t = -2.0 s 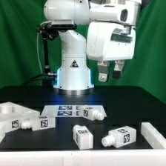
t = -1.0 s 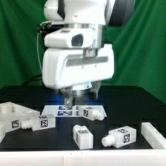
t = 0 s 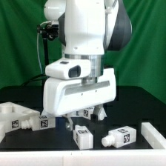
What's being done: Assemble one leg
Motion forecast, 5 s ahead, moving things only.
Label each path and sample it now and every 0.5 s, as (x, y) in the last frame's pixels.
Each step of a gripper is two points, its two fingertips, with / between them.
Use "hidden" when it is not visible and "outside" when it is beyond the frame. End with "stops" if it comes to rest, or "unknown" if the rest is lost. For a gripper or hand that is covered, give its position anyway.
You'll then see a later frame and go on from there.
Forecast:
white table leg with tags: (83, 137) (83, 137) (87, 133) (112, 114) (125, 106) (128, 106) (120, 115) (119, 116) stops
gripper: (73, 128)/(92, 121) (70, 141)/(90, 133) (76, 140)/(85, 136) (98, 116)/(108, 114) (118, 107)/(127, 106) (123, 107)/(132, 106) (115, 116)/(124, 115) (112, 116)/(124, 115) (102, 105)/(124, 103) (103, 104)/(126, 102) (104, 104)/(131, 103)

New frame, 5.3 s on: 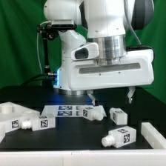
white table leg with tags: (119, 116) (119, 116) (119, 116) (119, 116) (119, 116) (119, 116) (119, 116) (119, 116) (119, 116) (118, 116) (115, 116)
white table leg with tags: (120, 137) (120, 137) (120, 137) (120, 137) (121, 137) (120, 124) (126, 107) (135, 95) (138, 95) (131, 103) (137, 107)
gripper: (99, 106)/(126, 104) (108, 108)/(136, 109) (110, 116)/(138, 119) (113, 130)/(139, 135) (121, 135)/(138, 139) (124, 135)/(135, 138) (124, 98)/(135, 99) (133, 95)/(143, 96) (139, 95)/(148, 96) (132, 102)/(141, 103) (137, 107)/(145, 109)

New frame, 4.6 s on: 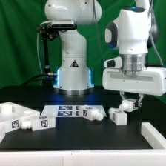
white table leg with tags: (129, 105) (138, 108) (139, 108) stops
gripper: (130, 104)/(138, 105) (139, 107)/(148, 108) (139, 108)/(147, 109) (132, 104)/(151, 106) (114, 81)/(135, 81) (110, 86)/(132, 85) (85, 88)/(106, 83) (81, 89)/(101, 84) (53, 89)/(72, 84) (44, 92)/(62, 87) (15, 98)/(32, 93)

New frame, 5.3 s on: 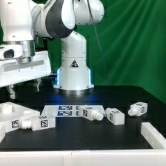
white square tabletop: (12, 117) (12, 117) (12, 117) (13, 113) (14, 108) (18, 103) (35, 99) (43, 99) (51, 100) (61, 104) (74, 115)
gripper: (15, 98)/(32, 93) (7, 112)/(25, 106) (9, 115)/(28, 109) (16, 113)/(22, 111) (18, 112)/(19, 112) (26, 97)/(27, 97) (44, 90)/(45, 90) (50, 90)/(52, 89) (67, 90)/(68, 90) (72, 95)/(73, 95) (85, 107)/(86, 107)

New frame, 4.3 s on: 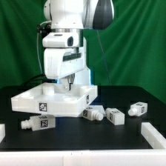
white square tabletop: (56, 100) (69, 111) (82, 122) (95, 135) (110, 138) (109, 139) (118, 139) stops
gripper: (68, 91)/(68, 90) (87, 107)/(87, 106) (85, 108)/(85, 107) (94, 121)/(93, 121) (103, 127)/(103, 126) (102, 127)/(102, 126) (108, 128)/(107, 127) (108, 129)/(108, 127) (109, 127)/(108, 118) (114, 106)/(123, 100) (113, 108)/(132, 104)

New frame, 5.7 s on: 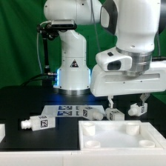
white table leg with tags: (115, 116) (115, 116) (115, 116) (115, 116) (115, 116) (117, 113) (121, 100) (126, 92) (131, 84) (136, 94) (140, 104)
gripper: (115, 108)/(138, 106) (114, 107)/(136, 105) (113, 113)/(135, 111) (110, 118)/(131, 117) (109, 120)/(131, 118) (115, 119)/(125, 118) (120, 92)/(130, 91) (123, 92)/(134, 90) (128, 77)/(141, 75) (130, 84)/(144, 83) (134, 91)/(149, 90)

